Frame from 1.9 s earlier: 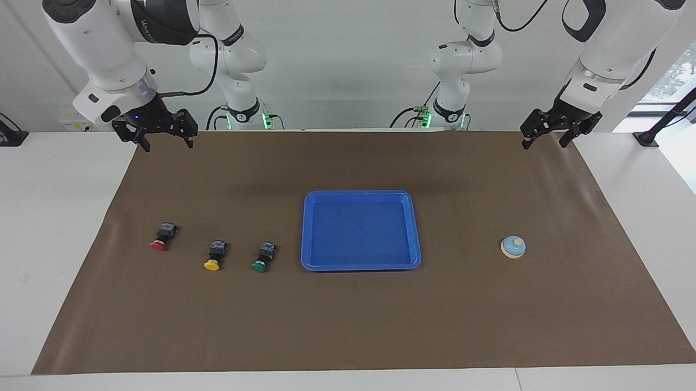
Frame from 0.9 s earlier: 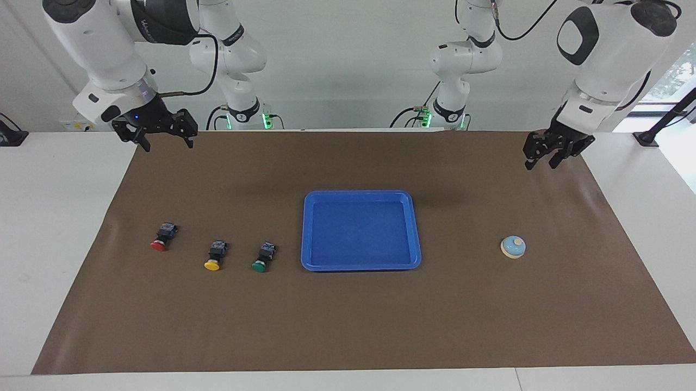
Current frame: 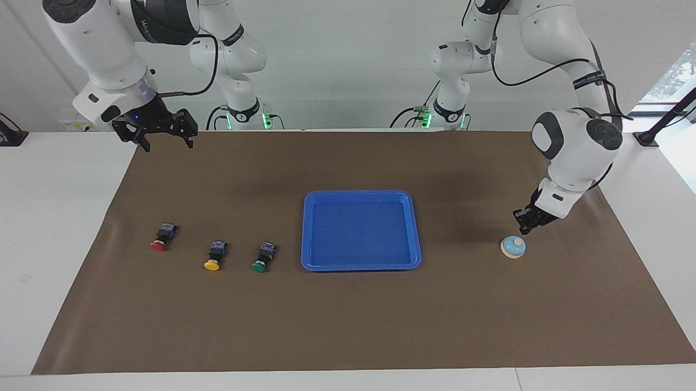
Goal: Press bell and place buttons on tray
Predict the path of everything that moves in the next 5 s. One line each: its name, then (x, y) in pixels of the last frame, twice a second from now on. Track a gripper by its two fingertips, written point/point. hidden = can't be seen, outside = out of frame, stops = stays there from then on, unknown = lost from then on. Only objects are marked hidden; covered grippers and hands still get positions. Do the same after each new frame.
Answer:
robot's left gripper: (528, 231)/(528, 231) (523, 240)/(524, 240) (522, 244)/(522, 244) (532, 229)/(533, 229) (535, 179)/(560, 176) (533, 154)/(565, 150) (531, 151)/(565, 147) stops
robot's right gripper: (149, 148)/(189, 145) (149, 148)/(189, 145) (149, 148)/(189, 145) (149, 148)/(189, 145) (149, 148)/(189, 145) (149, 148)/(189, 144) (150, 143)/(190, 139) (176, 155)/(214, 153) (227, 199)/(260, 201) (246, 237)/(277, 239) (250, 252)/(279, 254)

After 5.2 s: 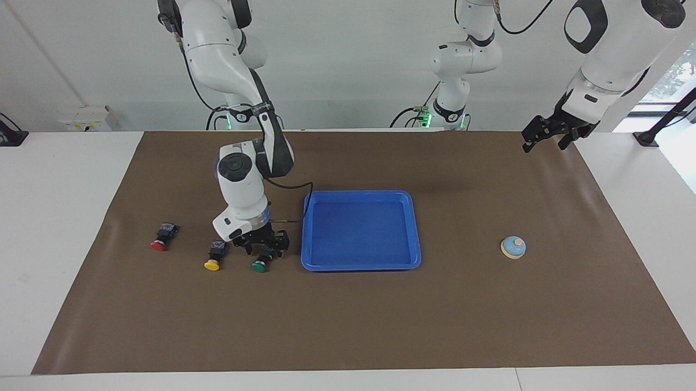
green push button: (264, 256) (263, 257) (281, 246) (332, 225) (329, 230) stops
robot's right gripper: (251, 253)/(279, 255) (259, 256)/(272, 257) (279, 241)/(293, 242) (327, 223)/(340, 224) (325, 229)/(338, 230) (319, 226)/(343, 228) (272, 219)/(303, 224) (198, 230)/(230, 234) (193, 240)/(223, 244) (202, 247)/(228, 249) (211, 247)/(224, 248)

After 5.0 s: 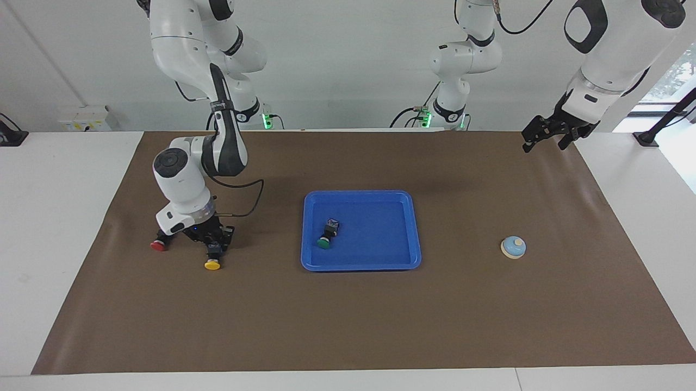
yellow push button: (214, 255) (240, 248) (312, 227) (359, 222) (358, 232) stops
robot's right gripper: (211, 247)/(224, 249) (236, 238)/(250, 238) (308, 215)/(322, 215) (351, 215)/(365, 215) (352, 226)/(364, 226) (347, 224)/(367, 224) (326, 216)/(358, 220) (242, 213)/(275, 221) (158, 222)/(191, 229) (143, 225)/(172, 231) (146, 229)/(174, 234)

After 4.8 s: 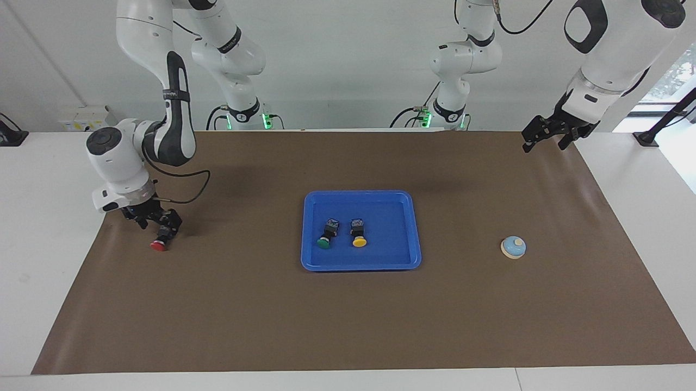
red push button: (163, 237) (163, 237) (169, 238) (213, 231) (299, 212) (364, 212) (386, 221) (387, 226) stops
robot's right gripper: (145, 227)/(173, 233) (153, 231)/(175, 236) (162, 235)/(175, 237) (202, 229)/(216, 230) (293, 209)/(308, 209) (358, 208)/(372, 208) (380, 220)/(392, 219) (381, 226)/(393, 224) (362, 219)/(392, 218) (308, 214)/(343, 217) (215, 203)/(253, 202)

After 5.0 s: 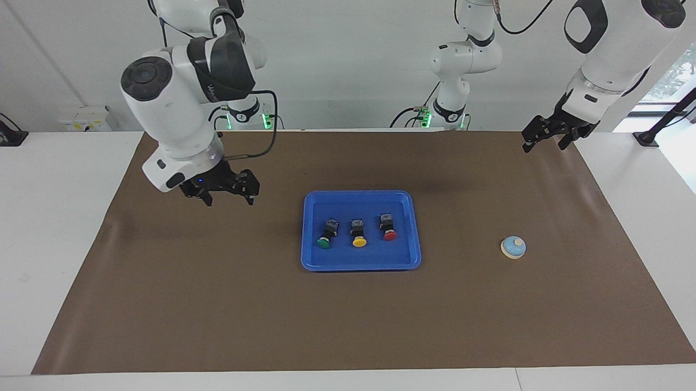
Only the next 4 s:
robot's left gripper: (530, 148)/(563, 145) (530, 148)/(563, 145) (540, 175)/(553, 174) (537, 228)/(538, 228) (532, 243)/(532, 243) (529, 246)/(529, 246) (538, 225)/(541, 225) (542, 165)/(571, 163) (529, 148)/(563, 145)
robot's right gripper: (210, 202)/(248, 201) (159, 159)/(200, 157) (156, 149)/(196, 148) (154, 145)/(193, 145) stops

